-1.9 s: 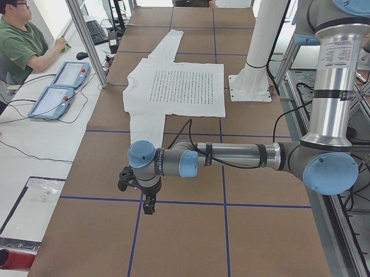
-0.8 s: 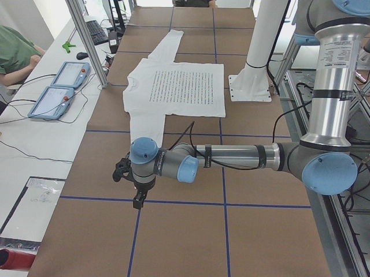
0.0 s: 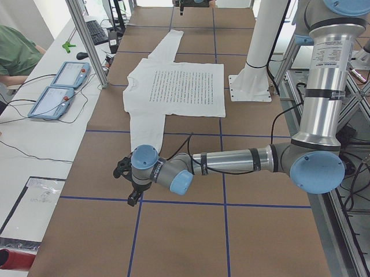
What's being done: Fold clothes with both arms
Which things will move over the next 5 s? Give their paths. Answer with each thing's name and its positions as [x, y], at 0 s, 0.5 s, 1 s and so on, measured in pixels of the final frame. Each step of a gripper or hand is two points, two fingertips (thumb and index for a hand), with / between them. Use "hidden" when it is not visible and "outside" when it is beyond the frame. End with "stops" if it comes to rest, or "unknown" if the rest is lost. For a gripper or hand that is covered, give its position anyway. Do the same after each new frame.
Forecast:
hand on the left: [28, 77]/[31, 78] [28, 77]/[31, 78] [28, 77]/[31, 78] [28, 73]/[32, 76] [31, 60]/[37, 64] [34, 47]/[42, 53] [33, 48]/[41, 54] stops
robot's right gripper: [181, 16]/[181, 11] [178, 23]/[178, 18] [175, 30]/[174, 25] [176, 34]/[174, 29] [175, 35]/[173, 29] [175, 34]/[174, 30] [175, 33]/[174, 32] [172, 30]/[172, 30] [166, 28]/[166, 28] [162, 35]/[162, 35] [158, 48]/[158, 48]

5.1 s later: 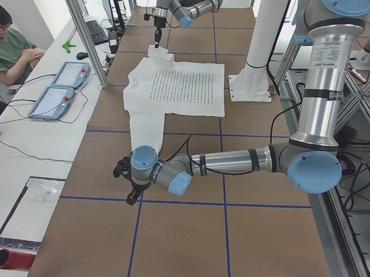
robot's left gripper: [134, 201]/[145, 184] [134, 201]/[145, 185] [134, 203]/[146, 186] [134, 204]/[146, 187] [134, 204]/[145, 187] [133, 203]/[144, 186] [130, 202]/[141, 185] [128, 202]/[139, 185] [138, 190]/[143, 173] [144, 187]/[145, 171] [145, 188]/[145, 172]
robot's right gripper: [157, 49]/[157, 49] [155, 53]/[155, 53] [158, 65]/[158, 65] [161, 75]/[161, 75] [165, 81]/[165, 81] [158, 88]/[158, 88] [153, 93]/[154, 90] [155, 91]/[157, 86] [158, 74]/[161, 67] [165, 48]/[165, 41] [168, 32]/[167, 25]

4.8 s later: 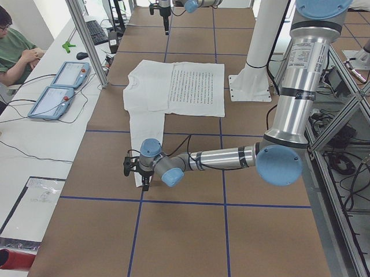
white long-sleeve printed shirt: [168, 97] [168, 97] [168, 97] [168, 97] [168, 97] [169, 96] [170, 93] [171, 91] [173, 89] stops
robot's left gripper: [144, 188]/[145, 172] [146, 188]/[146, 172] [147, 187]/[147, 173] [146, 180]/[146, 175] [145, 168]/[145, 167] [140, 141]/[140, 141] [143, 98]/[143, 97] [154, 56]/[154, 55] [167, 41]/[167, 40] [167, 51]/[167, 51] [179, 55]/[178, 55]
robot's right gripper: [167, 36]/[167, 29] [169, 29]/[167, 23] [168, 28]/[167, 22] [168, 28]/[167, 22] [170, 27]/[168, 21] [176, 24]/[174, 17] [181, 20]/[179, 14] stops

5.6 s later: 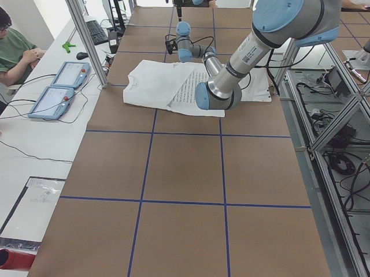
robot's left gripper: [183, 62]/[179, 52] [186, 74]/[183, 62] [193, 86]/[193, 73] [198, 99]/[198, 86] [199, 105]/[199, 92] stops
robot's right gripper: [180, 22]/[179, 17] [179, 27]/[179, 23] [187, 40]/[188, 36] [204, 54]/[205, 49] [219, 64]/[219, 59] [221, 66]/[221, 60] [221, 67]/[222, 62] stops

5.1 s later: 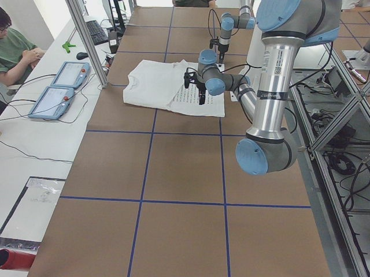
robot's left gripper: [200, 104]/[200, 92] [200, 104]/[200, 91] [200, 103]/[200, 91] [200, 102]/[200, 89] [200, 102]/[200, 89] [201, 103]/[201, 90] [214, 105]/[211, 93] [223, 111]/[219, 101] [222, 116]/[219, 107] [222, 118]/[220, 110] [222, 117]/[220, 112]

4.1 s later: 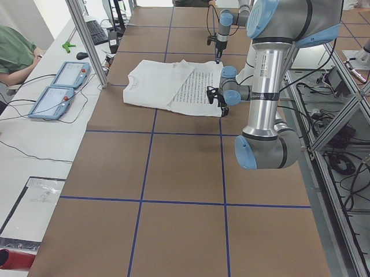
white long-sleeve printed shirt: [175, 88] [174, 88] [174, 87] [173, 87] [180, 86] [187, 85] [188, 85] [182, 86] [176, 87] [174, 87] [172, 87]
robot's left gripper: [222, 117]/[219, 107] [222, 118]/[220, 110] [222, 117]/[220, 113] [221, 112]/[221, 112] [224, 104]/[224, 104] [234, 93]/[234, 92] [246, 82]/[246, 82] [227, 82]/[227, 82] [195, 84]/[195, 84] [172, 91]/[172, 90] [160, 103]/[159, 102]
robot's right gripper: [217, 64]/[217, 64] [217, 64]/[217, 64] [216, 64]/[216, 64] [215, 63]/[216, 63] [214, 58]/[214, 57] [220, 47]/[220, 47] [224, 41]/[224, 41] [208, 43]/[208, 43] [182, 39]/[182, 39] [165, 44]/[165, 43] [160, 49]/[160, 49]

